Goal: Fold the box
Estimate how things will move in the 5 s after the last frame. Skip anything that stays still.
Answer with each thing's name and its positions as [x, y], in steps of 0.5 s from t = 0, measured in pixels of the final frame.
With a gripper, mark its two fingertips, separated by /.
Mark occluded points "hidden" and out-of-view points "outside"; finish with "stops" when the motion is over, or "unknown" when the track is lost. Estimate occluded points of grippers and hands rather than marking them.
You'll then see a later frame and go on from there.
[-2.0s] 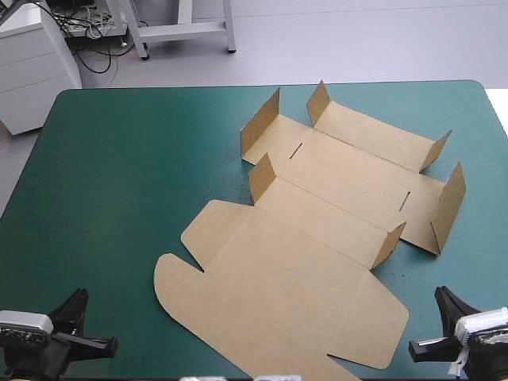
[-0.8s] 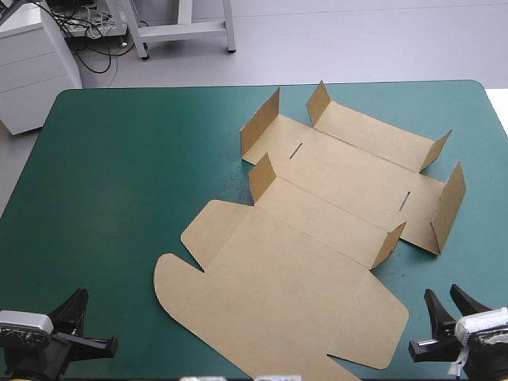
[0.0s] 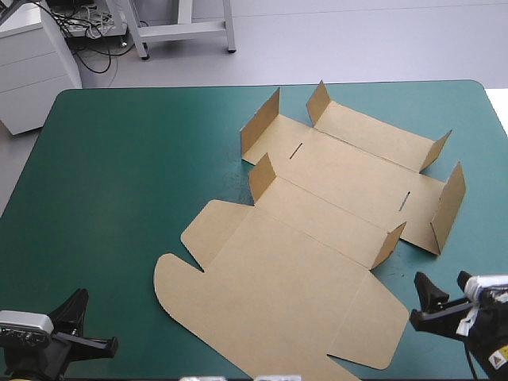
brown cardboard box: [314, 237] [314, 237] [314, 237] [314, 237] [314, 237] [314, 237] [314, 238] [312, 240] [311, 240] [299, 255] [286, 260]
right gripper: [418, 273]/[463, 272] [404, 239]/[441, 250] [385, 227]/[419, 248] [379, 233]/[414, 254] [377, 236]/[411, 256] [375, 239]/[407, 258] [386, 239]/[395, 245] [386, 224]/[392, 227] [372, 196]/[377, 197] [336, 185]/[340, 183] [308, 179]/[310, 176]

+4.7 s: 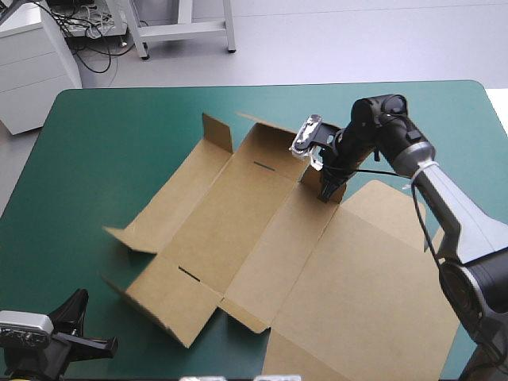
brown cardboard box: [295, 260] [281, 260] [268, 259] [262, 259] stops
left gripper: [79, 290]/[86, 290] [79, 290]/[86, 290] [79, 290]/[86, 290] [79, 289]/[85, 289] [75, 288]/[92, 288] [70, 287]/[104, 289] [60, 271]/[102, 272] [47, 234]/[89, 236] [50, 223]/[83, 224] [65, 230]/[93, 230] [82, 242]/[109, 240]
right gripper: [324, 181]/[327, 179] [299, 178]/[301, 175] [274, 176]/[276, 172] [266, 158]/[273, 144] [299, 164]/[318, 148] [354, 198]/[386, 190] [393, 237]/[436, 233] [413, 262]/[460, 259] [416, 267]/[464, 264] stops

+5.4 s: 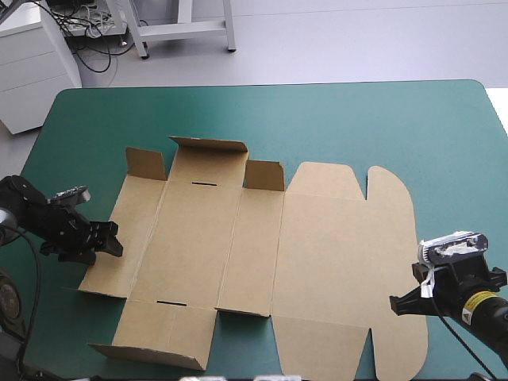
brown cardboard box: [263, 259] [262, 259] [262, 259] [273, 256] [283, 254] [291, 252] [292, 252] [281, 251] [267, 246] [258, 250] [270, 255]
left gripper: [95, 261]/[121, 255] [78, 253]/[105, 247] [90, 270]/[119, 263] [114, 262]/[133, 257] [137, 254]/[147, 251] [155, 250]/[159, 247] [157, 254]/[161, 252] [146, 248]/[150, 246] [144, 205]/[149, 205] [161, 177]/[166, 179] [196, 157]/[199, 161]
right gripper: [416, 267]/[464, 264] [416, 269]/[463, 264] [412, 272]/[459, 265] [412, 272]/[459, 265] [412, 272]/[459, 265] [412, 272]/[459, 265] [412, 272]/[459, 265] [413, 275]/[460, 268] [414, 277]/[460, 270] [411, 279]/[458, 272] [410, 280]/[457, 273]

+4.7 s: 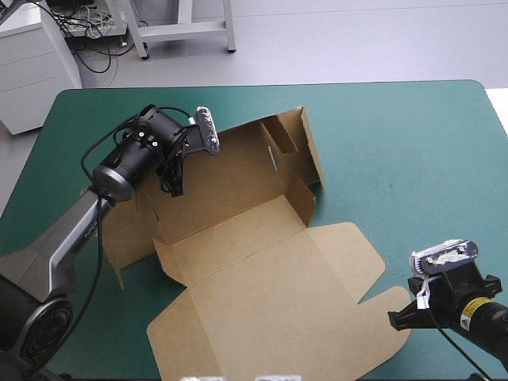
brown cardboard box: [256, 252] [277, 256] [285, 260] [291, 263] stops
left gripper: [168, 172]/[173, 175] [210, 151]/[212, 155] [227, 158]/[229, 163] [242, 163]/[242, 168] stops
right gripper: [410, 280]/[457, 273] [410, 280]/[457, 273] [410, 280]/[457, 273] [406, 280]/[453, 273] [401, 256]/[434, 252] [408, 200]/[420, 199] [421, 141]/[427, 142] [408, 126]/[413, 128] [402, 138]/[407, 141] [401, 155]/[405, 159] [399, 181]/[403, 185]

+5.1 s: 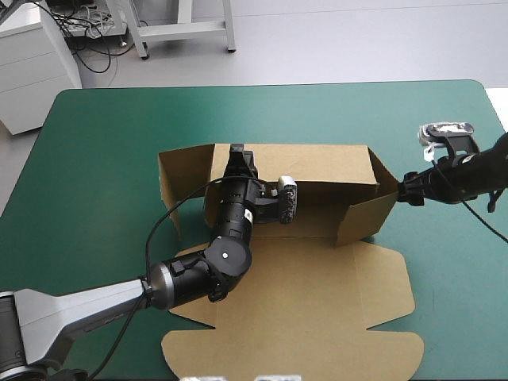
right gripper: [396, 195]/[400, 198] [376, 212]/[379, 216] [377, 219]/[380, 224] [384, 196]/[388, 200] [391, 173]/[395, 177] [396, 161]/[400, 165] [393, 179]/[397, 183] [384, 206]/[388, 211] [376, 211]/[380, 216] [369, 213]/[372, 218] [361, 214]/[365, 220]

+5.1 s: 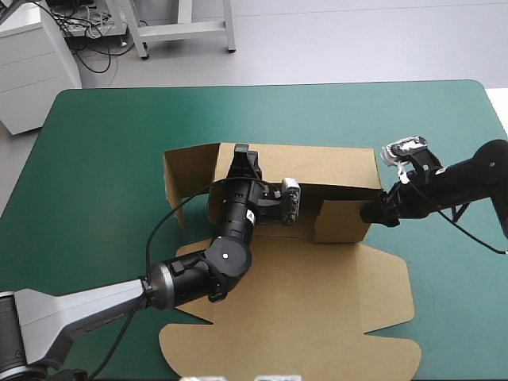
brown cardboard box: [287, 264] [287, 264] [286, 264] [285, 261] [286, 257] [296, 251] [300, 245] [303, 239] stops
left gripper: [248, 163]/[249, 167] [248, 163]/[249, 167] [247, 162]/[248, 167] [243, 160]/[244, 165] [242, 159]/[242, 164] [258, 150]/[254, 178] [266, 149]/[261, 185] [271, 151]/[265, 190] [224, 125]/[237, 149] [141, 118]/[147, 122] [118, 158]/[124, 160]
right gripper: [360, 214]/[364, 220] [350, 214]/[354, 220] [351, 216]/[357, 220] [357, 201]/[374, 198] [360, 193]/[377, 190] [356, 178]/[371, 175] [356, 169]/[367, 166] [357, 161]/[364, 159] stops

